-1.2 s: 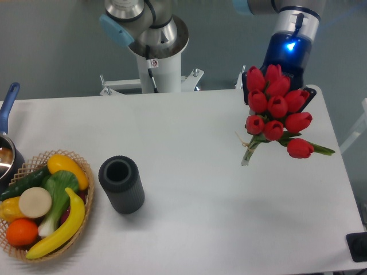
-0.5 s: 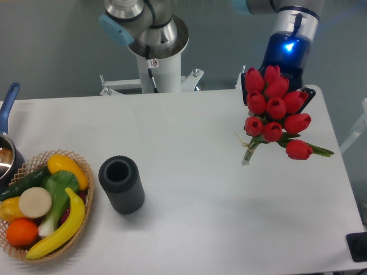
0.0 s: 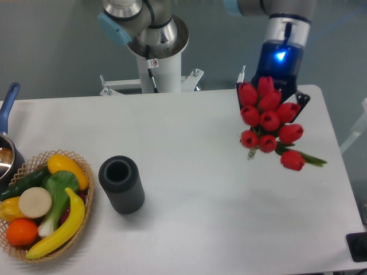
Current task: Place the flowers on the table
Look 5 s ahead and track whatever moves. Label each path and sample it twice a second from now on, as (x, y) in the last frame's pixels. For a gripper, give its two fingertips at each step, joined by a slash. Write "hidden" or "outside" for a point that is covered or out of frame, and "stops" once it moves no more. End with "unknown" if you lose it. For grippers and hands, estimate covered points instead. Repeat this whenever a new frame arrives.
red tulip bouquet: (272, 123) (241, 147) (227, 166) (218, 180) (210, 194) (202, 208) (196, 208) (190, 203) stops
gripper: (271, 141)/(250, 136) (252, 151)/(232, 149) (244, 159)/(227, 157) (236, 172)/(221, 168) (221, 191)/(208, 185) (215, 199)/(202, 193) (224, 204)/(197, 191) (247, 183)/(214, 172) (264, 144)/(231, 128) (272, 117)/(242, 99) (272, 116)/(241, 99)

